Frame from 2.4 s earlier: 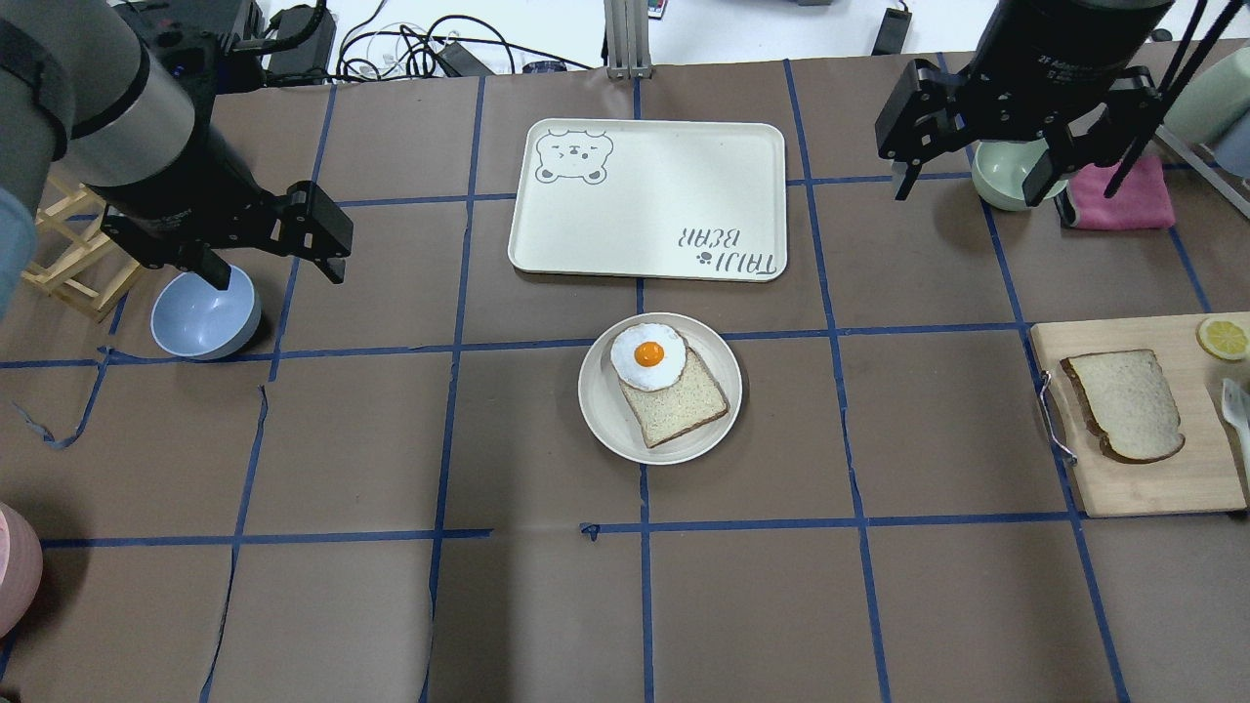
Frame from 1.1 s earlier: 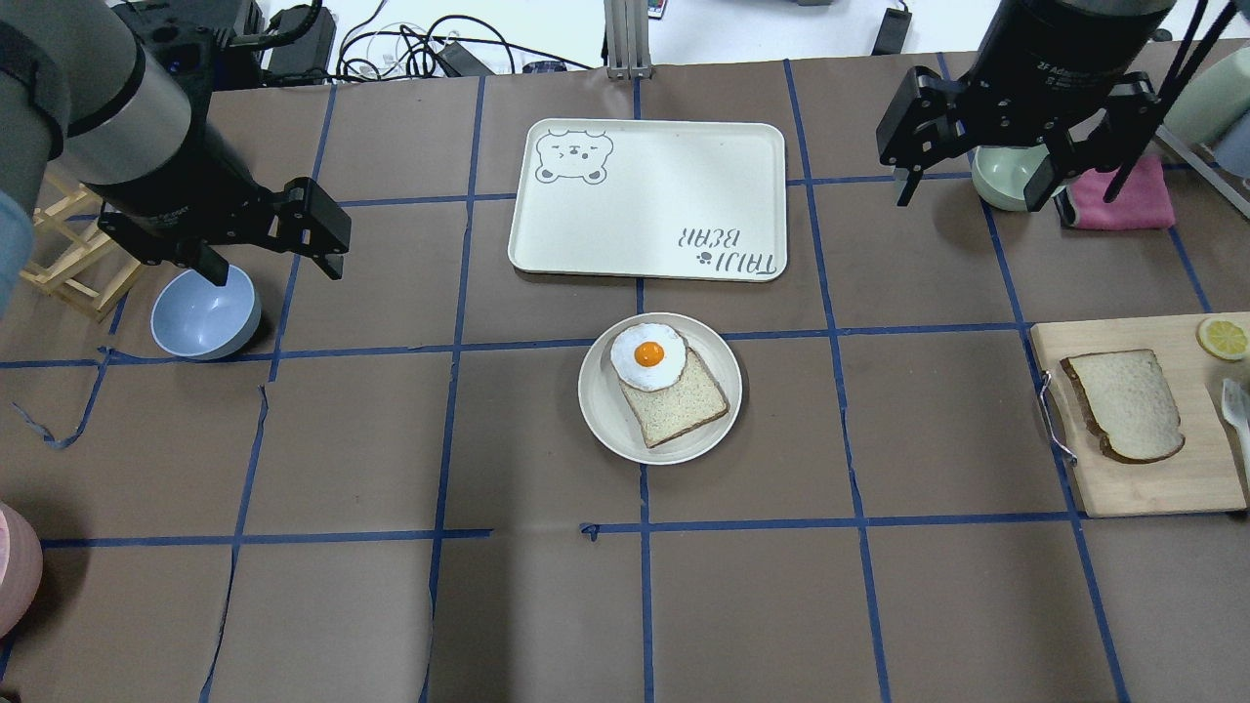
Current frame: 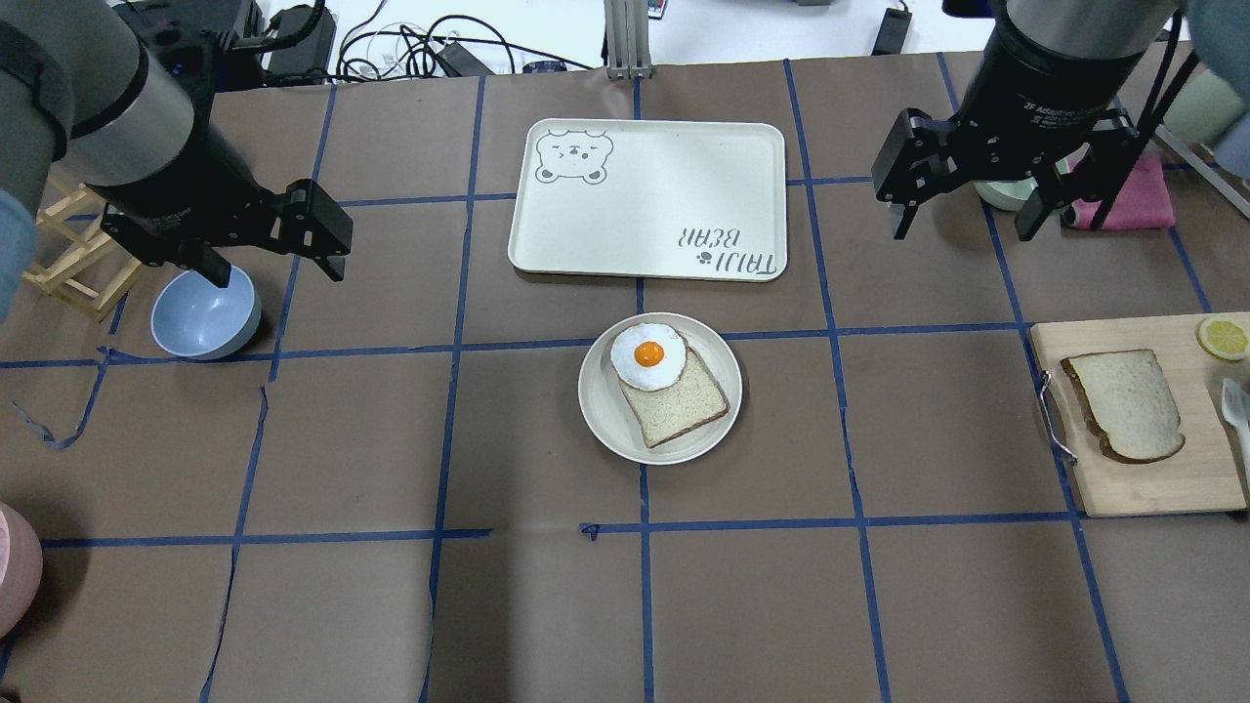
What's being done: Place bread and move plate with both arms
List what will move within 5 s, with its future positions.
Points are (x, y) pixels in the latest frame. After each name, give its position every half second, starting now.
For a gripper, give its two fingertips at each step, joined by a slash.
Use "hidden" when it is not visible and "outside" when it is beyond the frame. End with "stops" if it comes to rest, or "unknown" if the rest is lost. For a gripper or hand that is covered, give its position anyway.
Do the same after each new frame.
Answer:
robot's right gripper: (899, 230)/(1014, 232) (941, 237)/(1060, 232) (1035, 275)/(1153, 256) (1072, 341)/(1165, 322) (1066, 370)/(1145, 353) (1069, 390)/(1124, 380) (1076, 404)/(1123, 396) (1088, 409)/(1114, 405) (1097, 406)/(1108, 404) stops

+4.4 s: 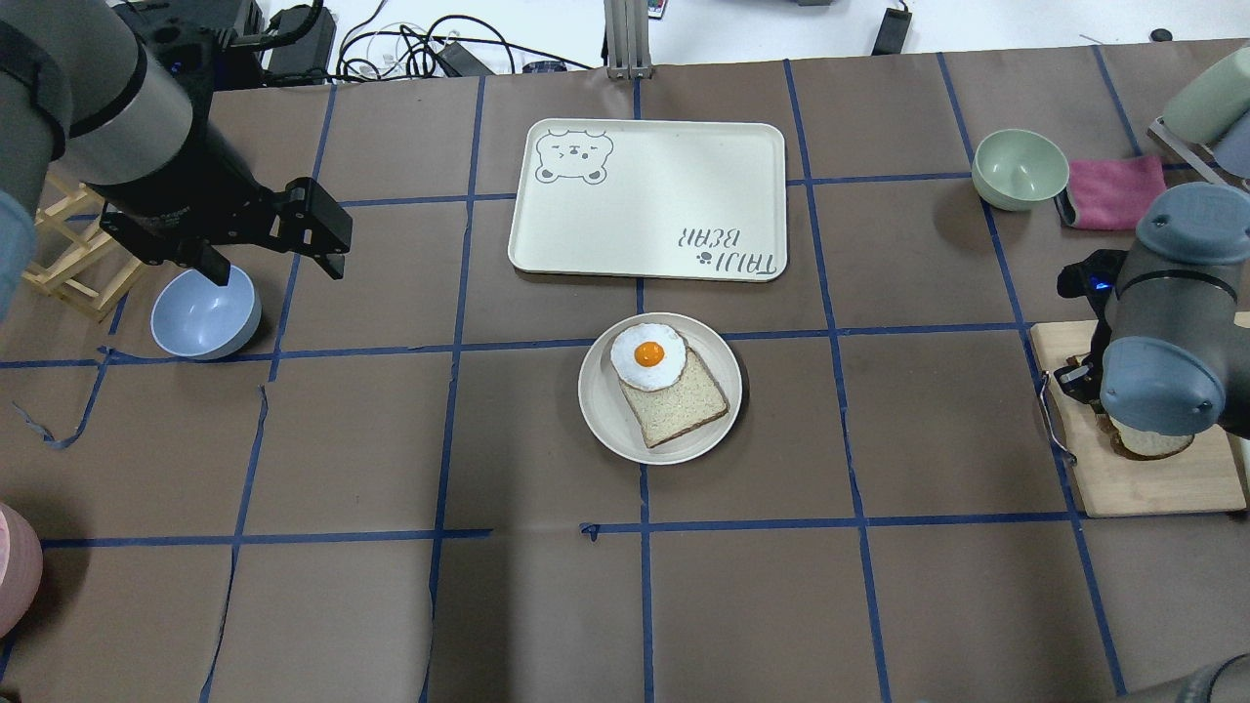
bread slice with dark crust: (1137, 404) (1140, 400) (1143, 388) (1132, 358) (997, 329) (783, 321) (664, 355) (662, 367) stops
robot's left gripper: (231, 276)/(336, 269) (231, 276)/(336, 269) (231, 276)/(336, 269) (230, 277)/(335, 270) (205, 274)/(314, 270) (207, 275)/(316, 271) (210, 275)/(318, 272) (210, 275)/(318, 272) (210, 275)/(318, 272) (213, 276)/(320, 272) (223, 285)/(327, 281)
robot's right gripper: (1097, 404)/(1107, 402) (1101, 401)/(1105, 400) (1116, 380)/(1120, 379) (1112, 352)/(1116, 351) (994, 303)/(998, 302) (738, 295)/(742, 295) (636, 338)/(639, 338) (638, 354)/(644, 353) (603, 366)/(654, 360) (674, 275)/(758, 275) (833, 194)/(937, 190)

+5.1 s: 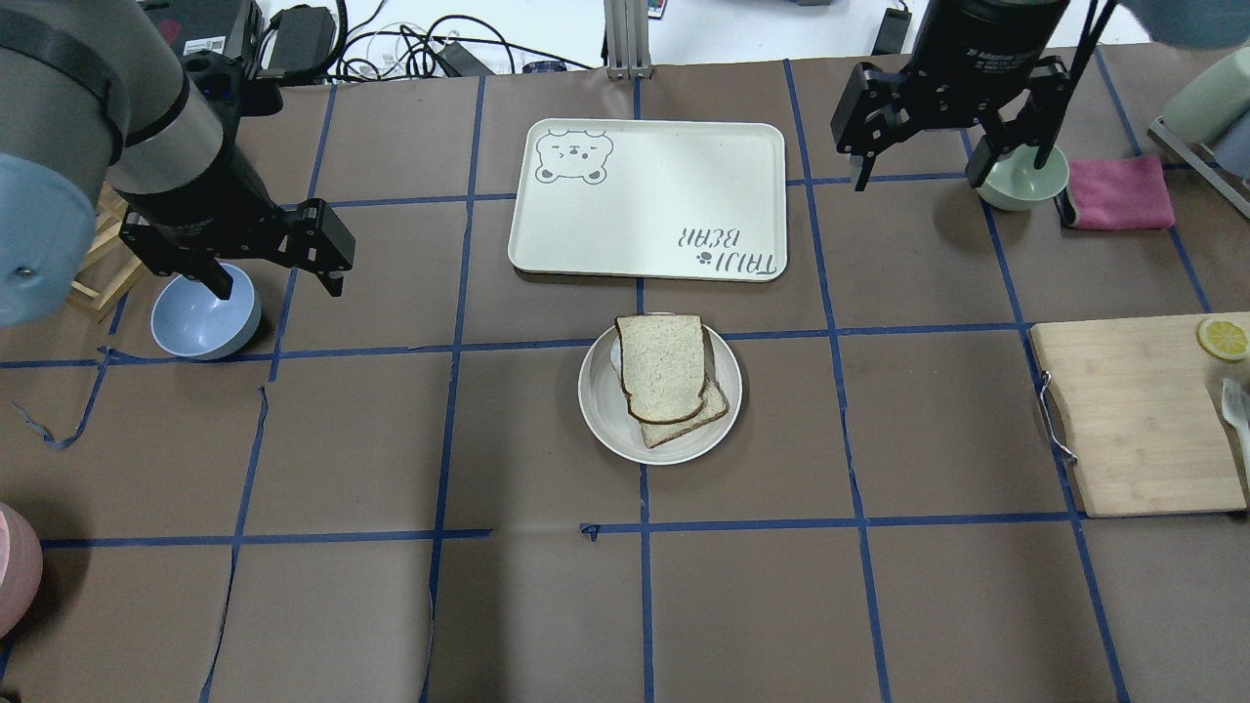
bread slice with dark crust: (662, 367) (662, 367) (662, 367) (662, 367) (662, 367) (663, 362) (664, 348) (665, 329) (656, 287) (641, 235) (645, 209)
round white plate: (660, 387) (660, 387) (660, 387) (660, 387) (660, 387) (662, 383) (665, 372) (662, 353) (648, 314) (630, 262) (641, 237)
pale bread slice: (672, 394) (672, 394) (672, 394) (672, 394) (672, 394) (674, 390) (677, 378) (675, 362) (661, 323) (644, 272) (652, 246)
robot's left gripper: (233, 290)/(334, 286) (337, 276)/(422, 267) (452, 301)/(525, 291) (520, 340)/(587, 329) (541, 368)/(602, 358) (557, 384)/(593, 378) (593, 395)/(596, 394) (590, 381)/(592, 380) (568, 326)/(571, 325) (547, 252)/(550, 252) (567, 191)/(569, 191)
robot's right gripper: (860, 182)/(966, 180) (896, 160)/(1005, 160) stops

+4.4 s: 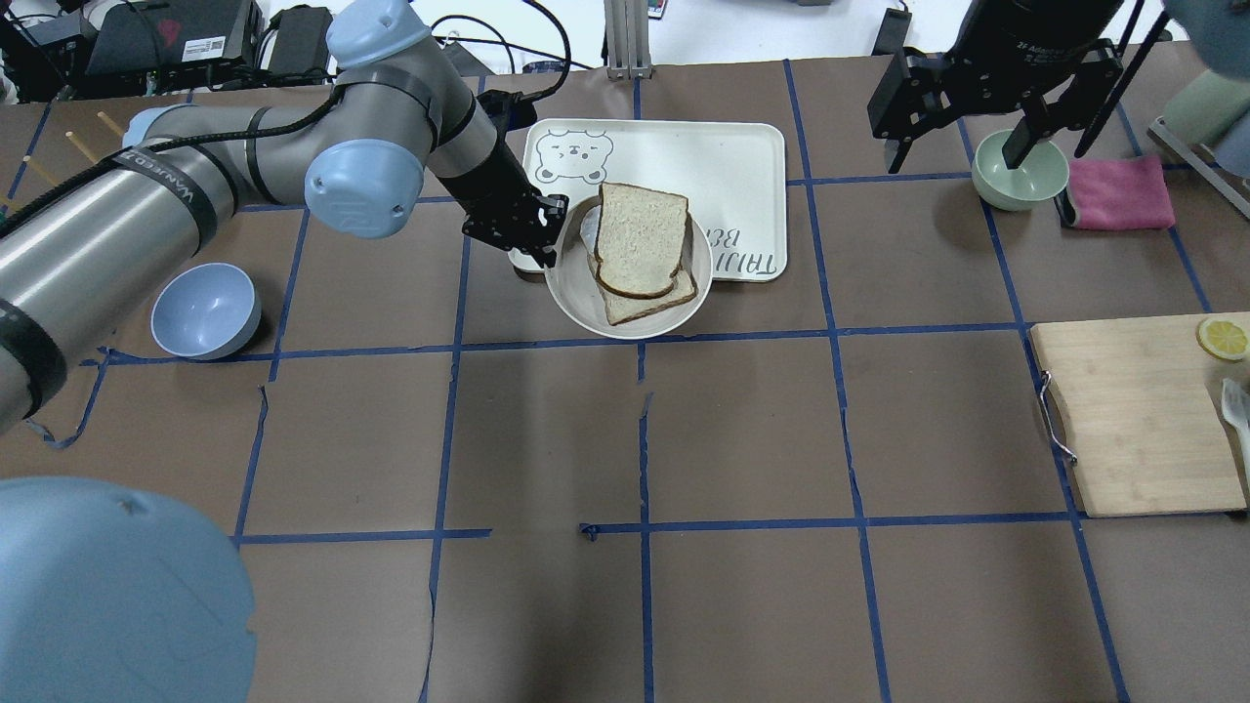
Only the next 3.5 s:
bread slice with dark crust: (641, 238) (645, 213) (649, 188) (653, 167) stops
round white plate: (629, 266) (640, 241) (651, 216) (660, 195) stops
pale bread slice: (643, 275) (651, 250) (659, 225) (666, 203) stops
robot's left gripper: (548, 263)/(550, 262) (564, 197)/(566, 196) (578, 185)/(580, 185) (584, 186)/(590, 185) (526, 157)/(581, 149) (413, 134)/(488, 134) (320, 145)/(407, 140) (271, 208)/(364, 199)
robot's right gripper: (894, 163)/(1003, 160) (894, 163)/(1003, 160) (891, 175)/(998, 172) (891, 181)/(998, 175) (890, 181)/(996, 176) (888, 192)/(993, 186) stops

